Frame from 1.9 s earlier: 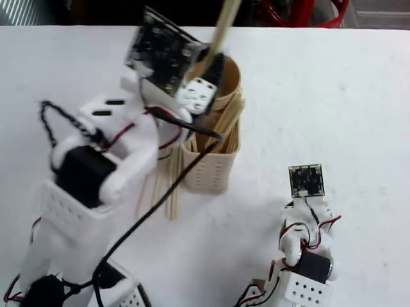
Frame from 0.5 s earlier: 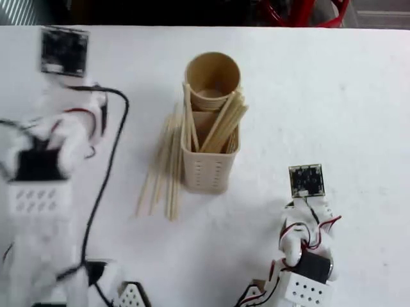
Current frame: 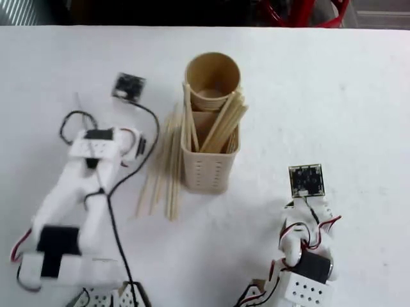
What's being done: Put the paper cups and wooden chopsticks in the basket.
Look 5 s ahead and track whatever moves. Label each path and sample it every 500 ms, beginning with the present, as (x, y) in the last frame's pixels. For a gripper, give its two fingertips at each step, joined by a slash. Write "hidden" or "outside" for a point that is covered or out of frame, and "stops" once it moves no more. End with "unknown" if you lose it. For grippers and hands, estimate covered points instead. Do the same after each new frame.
wooden chopstick: (152, 166) (152, 166) (152, 166) (152, 165) (152, 165) (145, 165) (141, 164) stops
wooden chopstick: (162, 164) (162, 164) (162, 164) (161, 164) (158, 163) (150, 163) (145, 163) (154, 163) stops
left gripper: (127, 139)/(141, 142) (149, 146)/(161, 151) (149, 148)/(162, 153) (149, 149)/(163, 154) (151, 150)/(164, 154) (147, 150)/(157, 153) (145, 150)/(152, 152) (142, 151)/(155, 154) (142, 145)/(158, 150) (143, 146)/(161, 151) (145, 152)/(161, 156)

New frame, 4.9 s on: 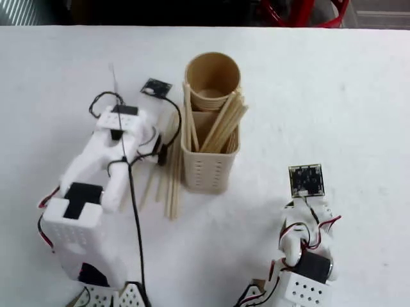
wooden chopstick: (141, 164) (143, 163) (142, 163) (129, 159) (126, 158) (126, 158) (126, 158) (126, 158) (128, 158) (131, 159) (132, 158)
wooden chopstick: (156, 163) (148, 162) (145, 162) (140, 165) (139, 165) (139, 165) (139, 165) (139, 165) (138, 164) (136, 163) (134, 160)
left gripper: (144, 153)/(162, 157) (147, 150)/(156, 153) (146, 150)/(152, 152) (132, 135)/(140, 137) (128, 141)/(141, 144) (127, 154)/(145, 158) (126, 158)/(147, 162) (124, 160)/(149, 165) (127, 159)/(147, 163) (131, 157)/(143, 160) (132, 153)/(138, 155)

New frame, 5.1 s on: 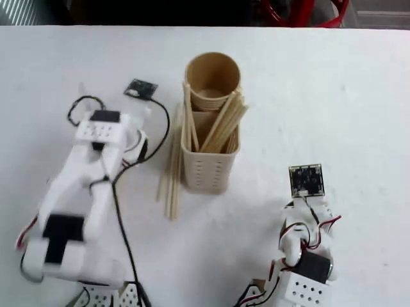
wooden chopstick: (130, 157) (143, 46) (190, 35) (237, 54) (224, 137) stops
wooden chopstick: (132, 159) (144, 48) (192, 36) (238, 55) (217, 131) stops
left gripper: (129, 151)/(136, 153) (136, 59)/(143, 61) (191, 24)/(202, 27) (235, 50)/(243, 55) (240, 56)/(252, 61) (108, 46)/(123, 49) (127, 117)/(140, 120) (127, 119)/(142, 122) (129, 122)/(143, 125) (130, 128)/(144, 130) (130, 133)/(145, 136)

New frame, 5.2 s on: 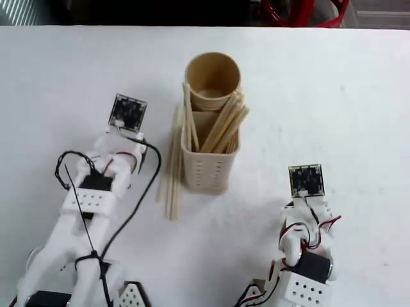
wooden chopstick: (168, 153) (168, 153) (168, 153) (168, 153) (168, 153) (168, 153) (168, 153) (165, 152) (161, 152) stops
wooden chopstick: (172, 164) (172, 164) (172, 164) (172, 164) (172, 164) (172, 164) (171, 164) (168, 164) (160, 164) stops
wooden chopstick: (176, 167) (176, 167) (176, 167) (176, 167) (176, 167) (176, 167) (175, 167) (171, 166) (163, 166) stops
wooden chopstick: (179, 166) (179, 166) (179, 166) (179, 166) (179, 166) (179, 166) (178, 166) (175, 166) (166, 165) stops
left gripper: (131, 135)/(145, 138) (135, 142)/(150, 145) (151, 146)/(165, 150) (154, 148)/(168, 152) (157, 150)/(171, 154) (165, 150)/(178, 153) (164, 150)/(178, 154) (160, 151)/(174, 155) (152, 151)/(167, 155) (142, 145)/(157, 148) (145, 151)/(160, 154)

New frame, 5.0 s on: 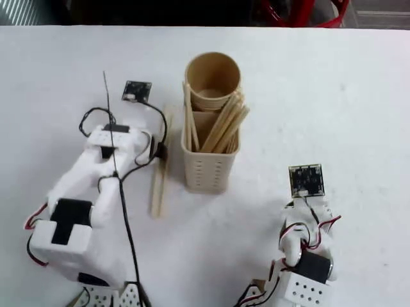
wooden chopstick: (160, 152) (154, 152) (149, 152) (146, 152) (145, 152) (145, 152) (145, 152) (145, 152) (145, 152) (144, 152) (141, 151)
wooden chopstick: (158, 164) (153, 164) (148, 164) (142, 164) (137, 164) (137, 164) (137, 164) (137, 164) (137, 164) (138, 164) (134, 163)
wooden chopstick: (161, 166) (156, 165) (151, 165) (149, 165) (149, 164) (149, 164) (149, 164) (149, 164) (149, 164) (144, 162) (140, 159)
left gripper: (145, 151)/(160, 154) (140, 148)/(155, 151) (133, 147)/(148, 149) (128, 146)/(143, 148) (126, 144)/(141, 146) (133, 138)/(149, 141) (142, 146)/(158, 151) (141, 149)/(159, 153) (140, 151)/(159, 155) (142, 149)/(151, 152) (141, 144)/(148, 147)

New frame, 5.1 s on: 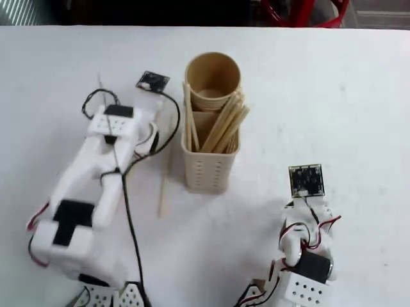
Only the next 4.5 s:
wooden chopstick: (140, 150) (178, 119) (215, 88) (252, 56) (233, 93) (214, 130) stops
wooden chopstick: (133, 163) (129, 164) (125, 165) (122, 166) stops
wooden chopstick: (140, 158) (177, 125) (215, 91) (253, 58) (240, 99) (226, 140) stops
left gripper: (141, 143)/(148, 146) (177, 112)/(185, 116) (214, 81)/(222, 87) (250, 51)/(259, 57) (170, 37)/(181, 43) (90, 24)/(102, 28) (112, 107)/(126, 109) (118, 118)/(132, 120) (120, 127)/(134, 130) (123, 137)/(137, 139)

